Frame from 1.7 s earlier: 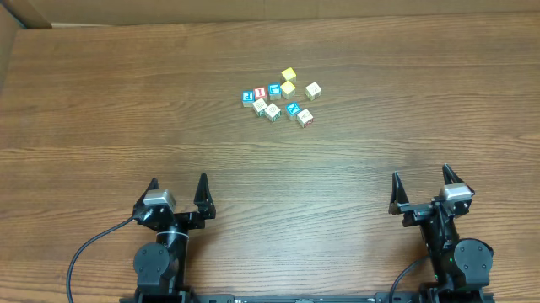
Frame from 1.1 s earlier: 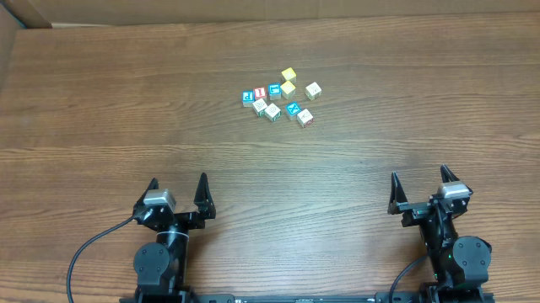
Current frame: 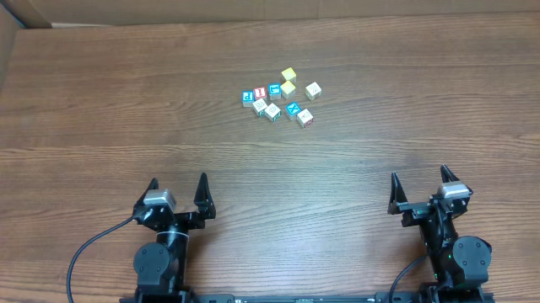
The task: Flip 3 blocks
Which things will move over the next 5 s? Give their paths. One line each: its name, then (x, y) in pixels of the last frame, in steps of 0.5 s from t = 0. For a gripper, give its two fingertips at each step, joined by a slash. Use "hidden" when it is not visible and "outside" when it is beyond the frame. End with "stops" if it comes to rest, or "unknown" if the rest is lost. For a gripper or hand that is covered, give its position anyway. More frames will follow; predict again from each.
robot's left gripper: (158, 179)/(201, 176) (158, 179)/(201, 176) (158, 179)/(201, 176) (158, 179)/(201, 176) (158, 179)/(201, 176) (158, 179)/(201, 176) (158, 179)/(201, 176) (158, 179)/(201, 176) (158, 179)/(201, 176) (159, 182)/(201, 178) (145, 174)/(192, 169)

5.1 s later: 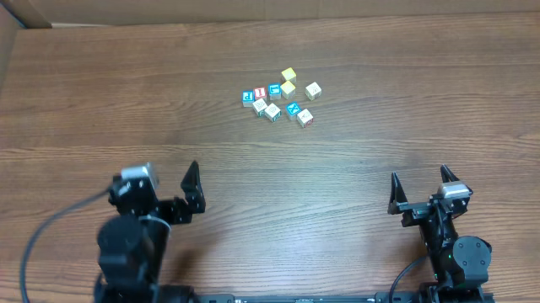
robot's left gripper: (145, 166)/(193, 162) (148, 108)/(199, 102) (180, 106)/(204, 101) (214, 113)/(218, 112) (184, 109)/(226, 98) (167, 110)/(169, 109) (123, 125)/(161, 103) stops
robot's right gripper: (394, 174)/(440, 166) (394, 174)/(440, 166) (394, 174)/(440, 166) (394, 174)/(440, 166) (394, 174)/(440, 166) (394, 174)/(440, 166) (394, 174)/(440, 166) (394, 174)/(440, 166) (394, 173)/(440, 166) (400, 165)/(442, 161) (403, 102)/(448, 109)

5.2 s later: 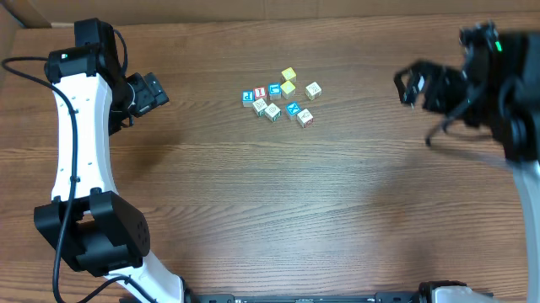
robot's right gripper: (393, 74)/(436, 85) (324, 102)/(343, 103) (303, 123)/(332, 120) (297, 121)/(329, 117) (296, 122)/(326, 116) (296, 125)/(325, 119) (291, 121)/(314, 111) (295, 123)/(312, 113) (298, 122)/(311, 115) stops

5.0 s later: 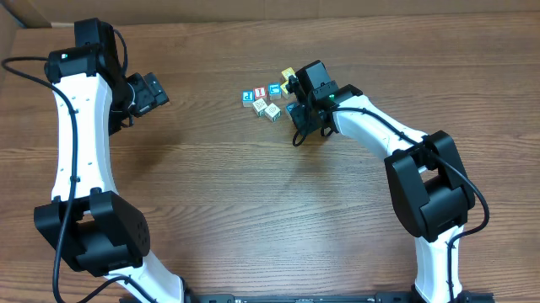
robot's right gripper: (300, 120)/(309, 115) (299, 123)/(309, 117) (302, 124)/(311, 121) (319, 136)/(330, 136) (299, 177)/(309, 177) (295, 178)/(305, 178) (291, 186)/(301, 185) (288, 185)/(304, 185) (284, 186)/(307, 185) (285, 189)/(300, 188) (285, 189)/(300, 188)

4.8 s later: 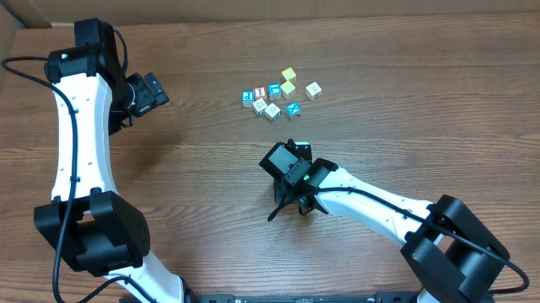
robot's right gripper: (285, 189)/(300, 188) (285, 190)/(300, 189) (284, 190)/(300, 189) (269, 128)/(310, 127) (297, 101)/(334, 99) (287, 111)/(313, 107) (291, 110)/(312, 107) (290, 112)/(313, 108) (283, 111)/(305, 106) (284, 118)/(303, 113) (287, 112)/(300, 109)

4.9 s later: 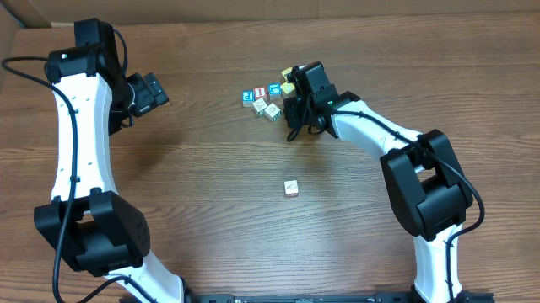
blue letter block: hidden hidden hidden hidden (326, 180) (314, 196) (309, 189) (312, 192) stops
robot's right gripper: (286, 111)/(299, 108) (287, 113)/(302, 110) (289, 103)/(299, 101) (307, 133)/(318, 131) (324, 178)/(336, 178) (310, 194)/(321, 194) (306, 187)/(317, 186) (309, 190)/(320, 190) (299, 186)/(326, 185) (292, 158)/(330, 159) (325, 194)/(325, 194)

